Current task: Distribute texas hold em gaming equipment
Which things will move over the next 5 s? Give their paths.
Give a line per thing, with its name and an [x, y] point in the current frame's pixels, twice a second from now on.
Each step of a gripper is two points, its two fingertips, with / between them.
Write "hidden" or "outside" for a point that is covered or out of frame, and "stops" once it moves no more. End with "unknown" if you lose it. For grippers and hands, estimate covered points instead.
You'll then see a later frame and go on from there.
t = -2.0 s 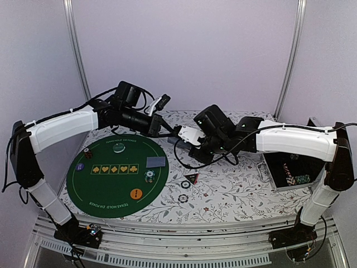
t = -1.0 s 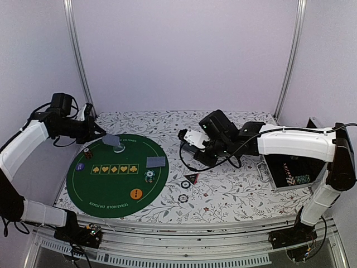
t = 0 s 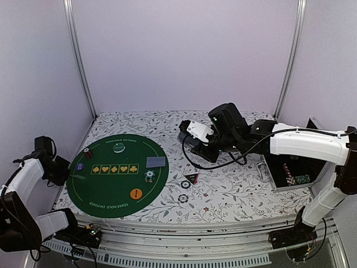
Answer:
deck of blue-backed cards: [189, 140] [188, 138] [188, 136] [186, 135] [180, 137] [175, 139] stops
blue-backed playing card: [78, 177] [77, 180] [75, 184] stops
robot's left gripper: [69, 174]/[69, 174] [66, 183]/[67, 180] [62, 189]/[69, 169] [101, 106]/[113, 95] [158, 124]/[166, 121] [161, 131]/[168, 129] [162, 132]/[168, 131] [159, 131]/[165, 131] [163, 128]/[166, 128] [168, 130]/[175, 130] [163, 133]/[171, 134]
robot's right gripper: [192, 151]/[198, 140] [192, 149]/[198, 138] [192, 149]/[198, 138] [188, 146]/[193, 135] [179, 146]/[184, 135] stops

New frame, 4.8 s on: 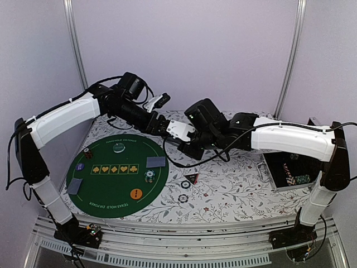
deck of blue-backed cards: [175, 141] [175, 141] [176, 142] [176, 143] [177, 143] [183, 143] [189, 143] stops
blue-backed playing card: hidden [171, 138] [171, 139] [171, 140] [169, 139] [155, 134] [142, 130] [155, 155] [158, 156] [155, 158] [156, 162]
robot's left gripper: [164, 133]/[172, 134] [163, 131]/[171, 132] [161, 127]/[167, 128] [163, 130]/[166, 130] [164, 132]/[164, 132] [159, 126]/[159, 126] [134, 123]/[134, 123] [148, 149]/[148, 149] [152, 151]/[152, 151] [149, 154]/[149, 154] [146, 158]/[149, 157]
robot's right gripper: [179, 149]/[184, 137] [179, 149]/[184, 137] [180, 150]/[184, 139] [180, 151]/[184, 139] [180, 151]/[185, 140] [186, 152]/[190, 141] [194, 150]/[199, 140] [195, 150]/[200, 140] [196, 152]/[202, 142] stops

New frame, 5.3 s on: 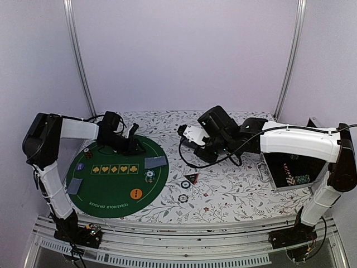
deck of blue-backed cards: [190, 143] [189, 142] [185, 140] [184, 139] [184, 140] [184, 141] [184, 141] [186, 142] [189, 143] [192, 142] [195, 137]
blue-backed playing card: hidden hidden hidden hidden hidden [181, 139] [180, 139] [175, 137] [145, 128] [101, 152] [84, 175]
robot's left gripper: [140, 153]/[146, 152] [163, 120]/[172, 122] [171, 130]/[180, 131] [174, 130]/[183, 131] [170, 132]/[179, 134] [172, 131]/[178, 133] [175, 132]/[176, 132] [172, 130]/[172, 130] [143, 116]/[143, 116] [92, 156]/[92, 156] [75, 174]/[75, 174]
robot's right gripper: [196, 153]/[202, 142] [194, 151]/[200, 140] [191, 150]/[196, 139] [189, 149]/[194, 138] [189, 150]/[194, 139] [189, 150]/[194, 139] [189, 150]/[194, 139] [191, 150]/[196, 139] [195, 151]/[200, 141] [197, 151]/[203, 140] [199, 145]/[205, 135]

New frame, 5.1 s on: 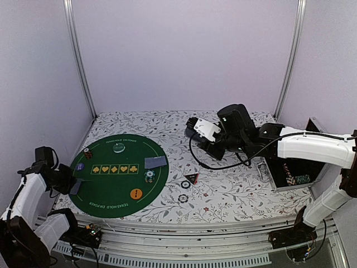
deck of blue-backed cards: [195, 136] [195, 135] [195, 135] [195, 135] [195, 135] [194, 136] [180, 134] [168, 133] [165, 137] stops
blue-backed playing card: [81, 180] [74, 172] [74, 176] [77, 183] [79, 187] stops
robot's left gripper: [76, 179]/[76, 179] [70, 171]/[70, 171] [70, 181]/[70, 181] [72, 186]/[72, 186] [71, 197]/[72, 190] [63, 162]/[64, 154] [118, 103]/[127, 97] [155, 123]/[162, 121] [155, 131]/[162, 131] [153, 131]/[158, 131] [155, 130]/[162, 130]
robot's right gripper: [199, 145]/[205, 134] [199, 145]/[205, 134] [199, 145]/[205, 134] [199, 145]/[205, 134] [199, 145]/[205, 134] [199, 146]/[205, 135] [186, 136]/[192, 124] [171, 142]/[177, 130] [170, 145]/[175, 134] stops

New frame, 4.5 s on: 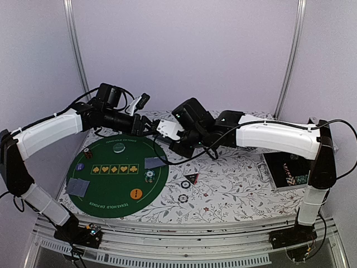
deck of blue-backed cards: [166, 139] [166, 139] [166, 139] [166, 140] [170, 143] [179, 143] [180, 142] stops
blue-backed face card: hidden hidden [163, 137] [161, 137] [155, 134] [122, 123] [103, 143] [105, 161] [104, 170] stops
robot's left gripper: [152, 131]/[158, 131] [155, 130]/[162, 130] [152, 130]/[158, 131] [155, 130]/[157, 130] [153, 127]/[153, 127] [114, 116]/[114, 116] [96, 151]/[96, 151] [102, 154]/[102, 154] [107, 169]/[107, 169] [110, 168]/[115, 180] [97, 158]/[117, 155]
robot's right gripper: [171, 148]/[176, 136] [171, 147]/[176, 136] [172, 148]/[177, 136] [172, 148]/[177, 137] [176, 151]/[181, 139] [185, 151]/[190, 140] [187, 152]/[192, 141] [187, 149]/[192, 139] stops

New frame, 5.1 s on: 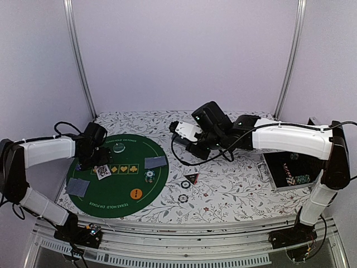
blue-backed face card: [103, 171] [103, 172] [97, 171] [96, 170] [98, 168] [100, 167] [100, 167] [100, 167] [98, 167] [95, 168] [94, 168]
robot's left gripper: [90, 165]/[109, 160] [91, 177]/[109, 169] [88, 175]/[102, 169] [90, 170]/[101, 167] [92, 168]/[105, 167] [96, 163]/[108, 164] [114, 162]/[115, 162] [114, 168]/[114, 168] [106, 169]/[106, 169] [100, 172]/[100, 172] [103, 169]/[103, 169]

